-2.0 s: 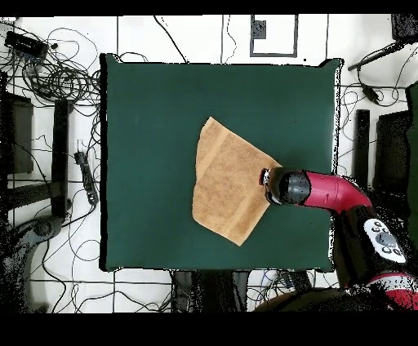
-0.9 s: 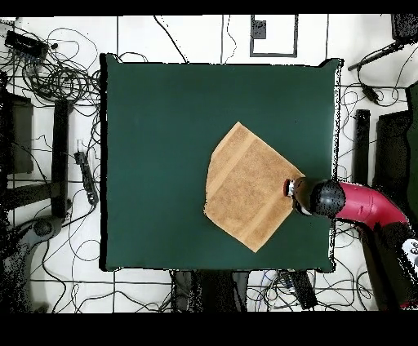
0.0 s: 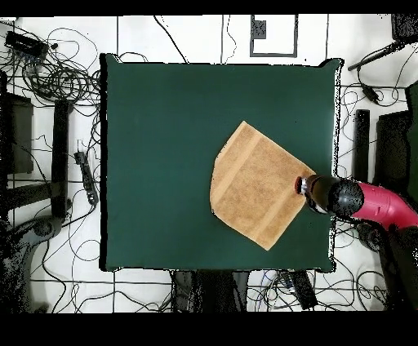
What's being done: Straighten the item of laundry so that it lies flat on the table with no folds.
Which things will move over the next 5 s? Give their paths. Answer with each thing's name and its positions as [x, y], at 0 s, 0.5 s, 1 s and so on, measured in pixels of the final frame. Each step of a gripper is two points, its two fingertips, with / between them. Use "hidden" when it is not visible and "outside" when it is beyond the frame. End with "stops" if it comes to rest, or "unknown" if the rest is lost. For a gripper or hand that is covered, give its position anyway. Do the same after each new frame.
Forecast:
tan towel: [259, 185] [264, 185] [264, 185] [268, 184] [270, 184] [272, 184] [277, 183] stops
gripper: [306, 183]/[306, 183] [310, 183]/[310, 183] [310, 183]/[310, 183] [314, 181]/[315, 181] [318, 179]/[318, 179] [318, 179]/[318, 179] [324, 175]/[324, 175] stops

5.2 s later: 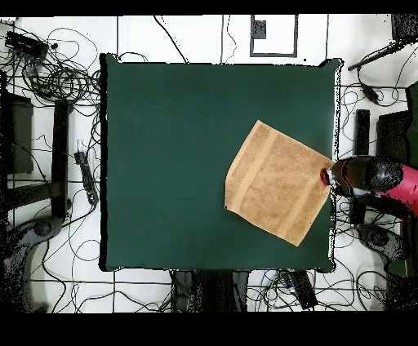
tan towel: [278, 183] [278, 183] [278, 183] [278, 183] [278, 183] [278, 182] [278, 181] [278, 178] [279, 173] [281, 166] [283, 159]
gripper: [325, 174]/[325, 174] [325, 174]/[325, 174] [325, 174]/[325, 174] [325, 174]/[325, 174] [325, 173]/[325, 173] [325, 172]/[325, 172] [325, 171]/[325, 171] [325, 164]/[325, 164] [323, 150]/[323, 150] [319, 134]/[320, 134] [317, 125]/[317, 125]

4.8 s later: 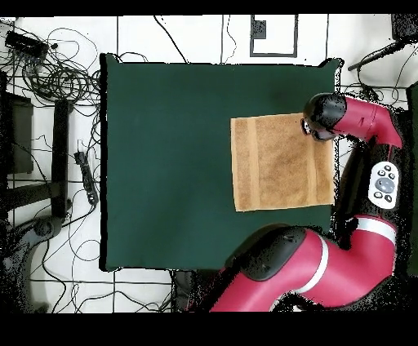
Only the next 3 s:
tan towel: [283, 161] [282, 157] [282, 155] [283, 152] [283, 150] stops
gripper: [318, 128]/[318, 128] [315, 121]/[315, 121] [314, 116]/[314, 116] [313, 112]/[313, 112] [312, 110]/[312, 109] [312, 109]/[312, 109] [308, 106]/[320, 103]

